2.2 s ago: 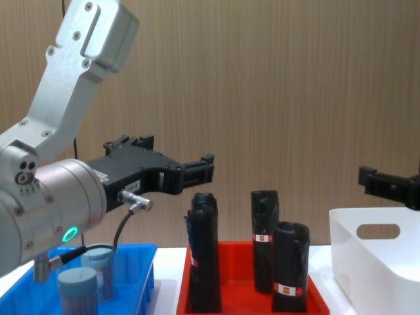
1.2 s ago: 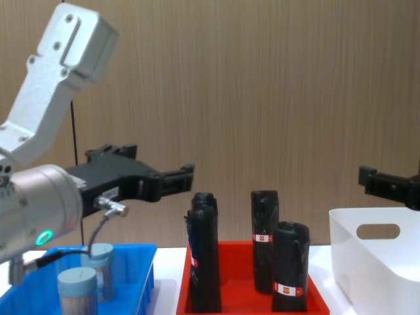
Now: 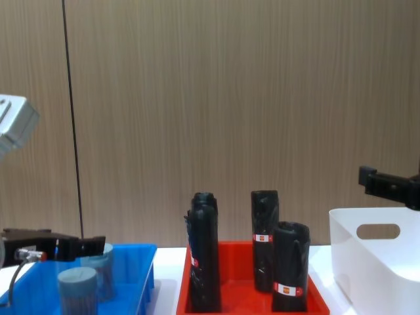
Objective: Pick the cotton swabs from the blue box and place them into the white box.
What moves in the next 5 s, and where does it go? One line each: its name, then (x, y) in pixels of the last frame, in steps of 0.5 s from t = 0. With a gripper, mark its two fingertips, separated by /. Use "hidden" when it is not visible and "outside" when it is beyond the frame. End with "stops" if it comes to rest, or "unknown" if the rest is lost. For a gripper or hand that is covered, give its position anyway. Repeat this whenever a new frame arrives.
blue-lidded jar of wooden sticks: (79, 302) (79, 302) (79, 302) (79, 302) (79, 299) (79, 293) (86, 263) (105, 234) (132, 217) (157, 214) (181, 212)
left gripper: (102, 245)/(49, 237) (102, 264)/(51, 259) (105, 275)/(56, 271) (107, 283)/(60, 277) (106, 284)/(64, 278) (103, 281)/(68, 277) (108, 253)/(72, 249) (127, 224)/(89, 219) (152, 210)/(112, 199) (175, 206)/(139, 192) (197, 204)/(166, 188)

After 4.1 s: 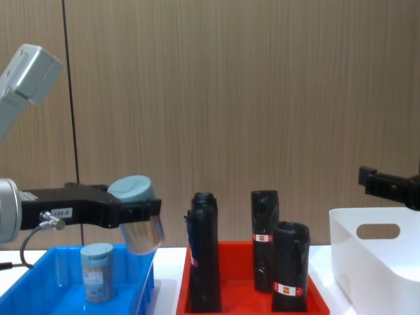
blue-lidded jar of wooden sticks: (137, 215) (162, 213) (186, 212) (190, 216) (190, 219) stops
left gripper: (157, 207)/(117, 196) (179, 205)/(144, 191) (201, 203)/(171, 187) (204, 207)/(176, 190) (203, 209)/(176, 192) stops
right gripper: (362, 175)/(419, 164) (362, 175)/(419, 164) (362, 175)/(419, 164) (361, 176)/(419, 165) (352, 184)/(410, 171) (328, 205)/(378, 187) (297, 230)/(341, 206) (268, 251)/(307, 221) (246, 258)/(281, 225) (216, 261)/(253, 226) (190, 262)/(230, 224)

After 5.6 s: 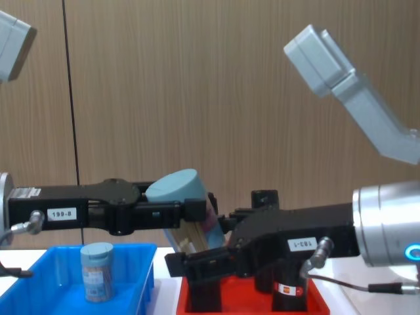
blue-lidded jar of wooden sticks: (190, 220) (190, 220) (189, 220) (191, 219) (202, 215) (255, 189) (316, 166) (375, 159) (403, 190) (419, 230) (409, 269)
right gripper: (169, 265)/(213, 225) (167, 263)/(205, 229) (170, 260)/(200, 232) (175, 256)/(199, 234) (186, 252)/(211, 230) (237, 222)/(261, 204) (298, 197)/(324, 183) (355, 183)/(383, 174) (384, 204)/(407, 194) (402, 229)/(419, 218) (399, 230)/(419, 217)

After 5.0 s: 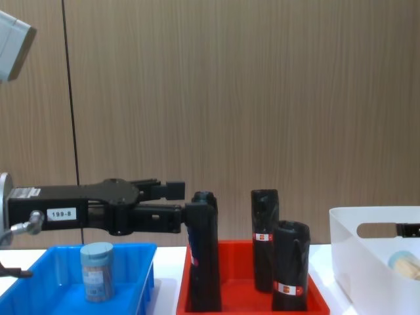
left gripper: (204, 215)/(182, 191) (215, 215)/(186, 192) (225, 213)/(187, 188) (228, 204)/(183, 180) (226, 192)/(175, 169) (219, 177)/(163, 155) (213, 165)/(154, 145) (210, 162)/(151, 142) stops
right gripper: (399, 230)/(419, 217) (390, 228)/(419, 215) (379, 221)/(419, 207) (370, 207)/(419, 195) (364, 187)/(419, 176) (362, 176)/(419, 165) (362, 175)/(419, 164) (360, 178)/(419, 166) (350, 189)/(407, 175) (325, 209)/(378, 192) (300, 228)/(350, 208)

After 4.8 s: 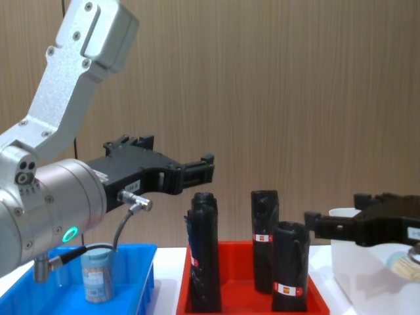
black garbage bag roll: (290, 280) (290, 280) (290, 280) (291, 279) (293, 278) (293, 266) (298, 221) (329, 167) (378, 161) (407, 157) hidden
right gripper: (308, 220)/(358, 201) (289, 240)/(338, 218) (280, 252)/(327, 232) (278, 253)/(317, 234) (277, 251)/(308, 234) (278, 237)/(303, 222) (286, 188)/(313, 176) (321, 135)/(347, 125) (371, 132)/(393, 123) (403, 141)/(419, 131) (411, 167)/(419, 156)

